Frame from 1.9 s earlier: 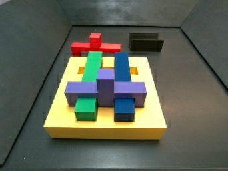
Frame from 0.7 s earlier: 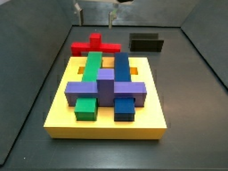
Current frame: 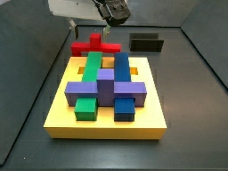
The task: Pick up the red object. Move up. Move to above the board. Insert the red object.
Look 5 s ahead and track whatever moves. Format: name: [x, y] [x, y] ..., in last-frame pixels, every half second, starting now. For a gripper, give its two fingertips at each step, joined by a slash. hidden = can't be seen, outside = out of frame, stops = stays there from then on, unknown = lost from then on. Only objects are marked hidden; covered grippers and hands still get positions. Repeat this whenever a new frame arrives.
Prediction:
red three-pronged block: [96, 49] [96, 49] [95, 48] [90, 48] [92, 47] [90, 46] [87, 37] [83, 10] [85, 1] [100, 2] [113, 8]
robot gripper: [77, 39]/[104, 42] [76, 41]/[103, 44] [78, 42]/[101, 45] [83, 42]/[96, 43] [85, 41]/[97, 42] [83, 40]/[96, 41] [80, 31]/[93, 32] outside outside outside outside

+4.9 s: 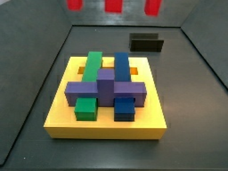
red three-pronged block: [114, 5] [109, 21] [106, 34] [111, 36] [111, 40] [111, 42] [111, 42] [108, 42] [107, 47] [107, 52] [107, 54]
robot gripper: outside outside [96, 25]/[115, 25] [101, 27]/[120, 28] [101, 31]/[120, 31] [102, 33]/[120, 34] [103, 33]/[121, 34] [99, 33]/[118, 34] [98, 39]/[116, 39] [99, 44]/[116, 45] [99, 47]/[116, 47]

